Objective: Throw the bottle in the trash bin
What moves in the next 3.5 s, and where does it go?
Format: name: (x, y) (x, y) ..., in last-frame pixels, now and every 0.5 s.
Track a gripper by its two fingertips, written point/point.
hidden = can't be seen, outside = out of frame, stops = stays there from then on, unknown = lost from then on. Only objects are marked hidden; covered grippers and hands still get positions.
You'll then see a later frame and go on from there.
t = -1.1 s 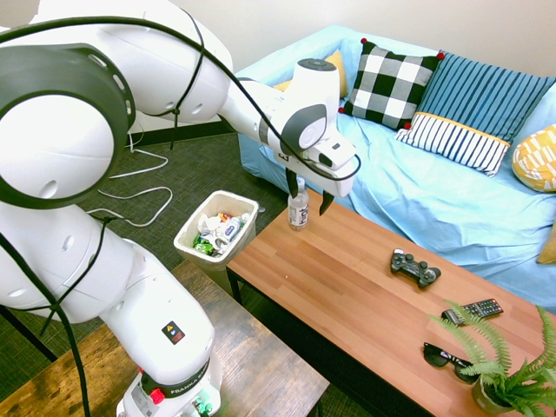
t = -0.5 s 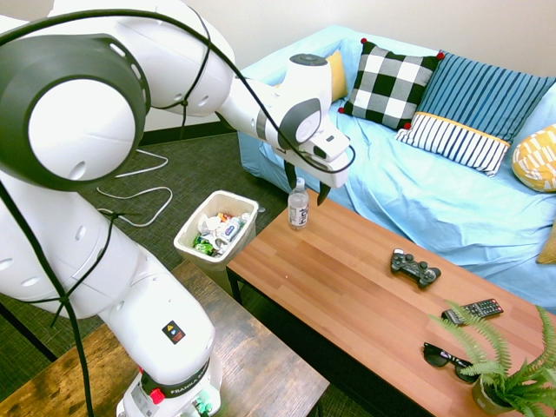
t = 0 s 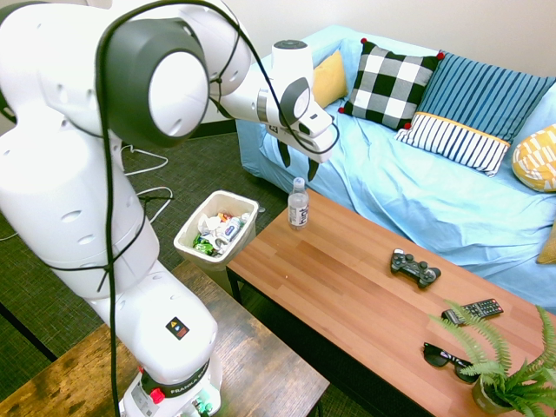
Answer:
clear plastic bottle: (298, 206) (298, 206) (298, 206) (298, 206) (299, 205) (276, 177) (246, 180) (215, 193)
gripper: (312, 179)/(291, 166) (308, 187)/(290, 175) (309, 195)/(292, 183) (309, 194)/(294, 183) (306, 192)/(297, 185) (282, 158)/(275, 154) (213, 154)/(206, 151) (213, 176)/(206, 174)

